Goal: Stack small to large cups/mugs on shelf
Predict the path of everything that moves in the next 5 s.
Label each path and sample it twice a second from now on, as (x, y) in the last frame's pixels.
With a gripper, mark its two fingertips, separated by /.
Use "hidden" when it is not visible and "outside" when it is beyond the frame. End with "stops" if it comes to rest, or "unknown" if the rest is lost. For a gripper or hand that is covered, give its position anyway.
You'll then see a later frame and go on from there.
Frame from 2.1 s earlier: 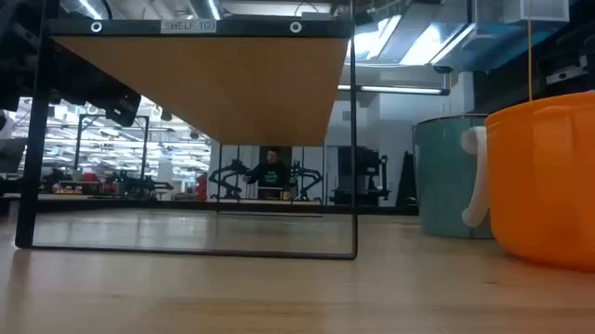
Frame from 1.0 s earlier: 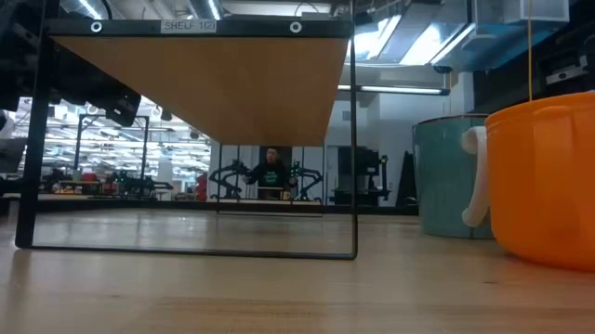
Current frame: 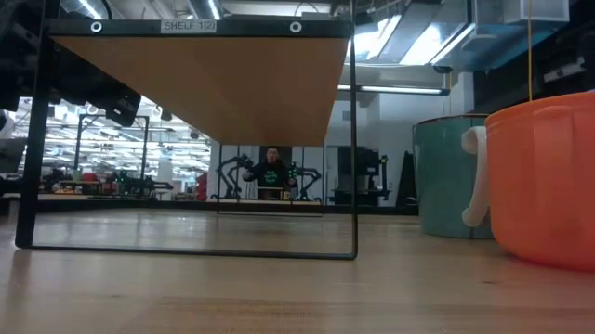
robot's right gripper: outside outside outside outside outside outside outside outside (474, 63)/(479, 71) (429, 119)/(438, 120) (437, 150)/(442, 151)

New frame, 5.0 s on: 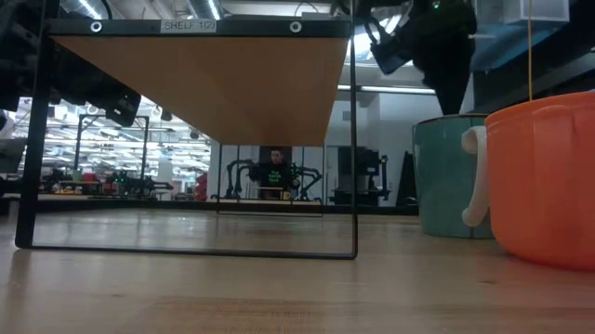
teal mug with white handle: (462, 176) (461, 172) (464, 176) (464, 176) (465, 176) (465, 176) (469, 177) (462, 177) (452, 177) (446, 177) (446, 177)
robot's right gripper: (437, 150)/(442, 151) (433, 168)/(437, 165) (433, 154)/(438, 155) (452, 171)/(454, 169) (444, 182)/(448, 181) (445, 182)/(447, 182) (438, 181)/(436, 181) (438, 181)/(430, 180) (391, 141)/(382, 139) (420, 138)/(423, 135) (447, 154)/(456, 157)

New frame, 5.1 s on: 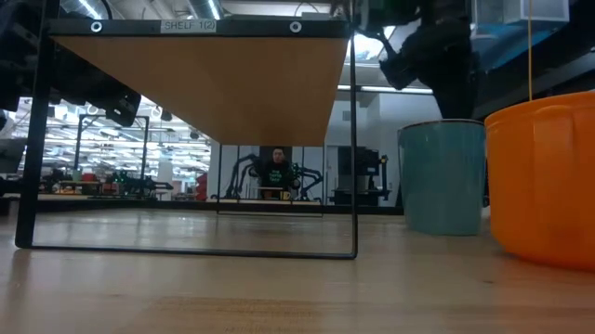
teal mug with white handle: (446, 177) (443, 176) (440, 178) (437, 179) (436, 179) (437, 180) (443, 141) (431, 92) (363, 56) (328, 61) (311, 65)
robot's right gripper: (439, 158)/(449, 162) (428, 173)/(438, 174) (427, 173)/(429, 173) (422, 173)/(423, 174) (409, 172)/(414, 174) (428, 194)/(430, 194) (420, 177)/(420, 178) (422, 103)/(423, 105) (349, 67)/(351, 69) (327, 77)/(329, 79) (308, 72)/(310, 74)

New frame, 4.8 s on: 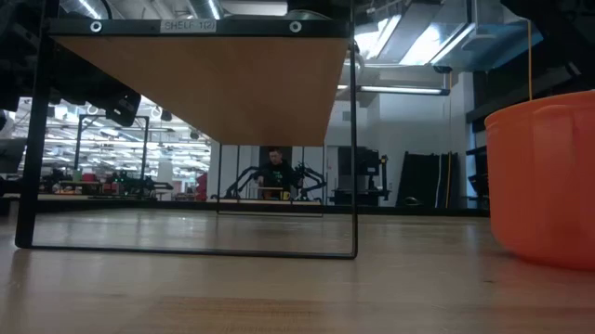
robot's right gripper: (311, 74)/(312, 75) (307, 72)/(309, 74) (305, 71)/(307, 74) (302, 72)/(306, 76) (288, 62)/(293, 68) (284, 55)/(289, 61) (341, 31)/(345, 37) (361, 62)/(361, 62) (343, 53)/(343, 54) (326, 43)/(326, 44) (319, 42)/(319, 42)

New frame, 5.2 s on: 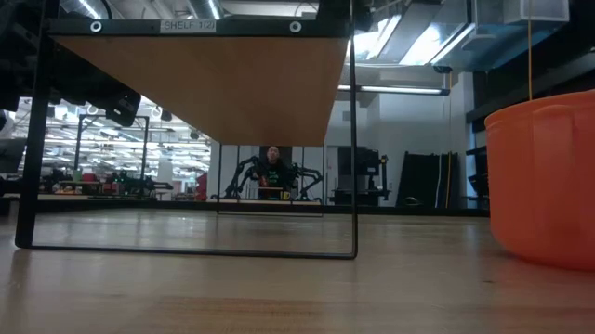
robot's right gripper: (314, 43)/(314, 43) (300, 65)/(300, 65) (298, 70)/(298, 70) (292, 63)/(293, 63) (277, 42)/(277, 42) outside (259, 9)/(262, 14) (341, 66)/(347, 69) (322, 84)/(323, 84) (311, 102)/(311, 103) (307, 99)/(307, 99)

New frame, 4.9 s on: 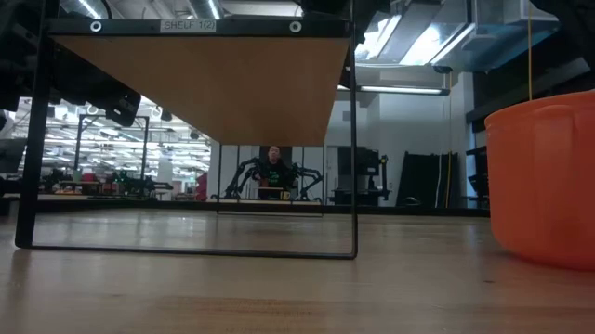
robot's right gripper: (307, 99)/(307, 99) (303, 95)/(303, 95) (315, 96)/(316, 96) outside/(310, 1) outside outside (185, 17)/(185, 17) (190, 29)/(191, 29) (207, 54)/(208, 55) (211, 65)/(212, 66) (210, 77)/(212, 78)

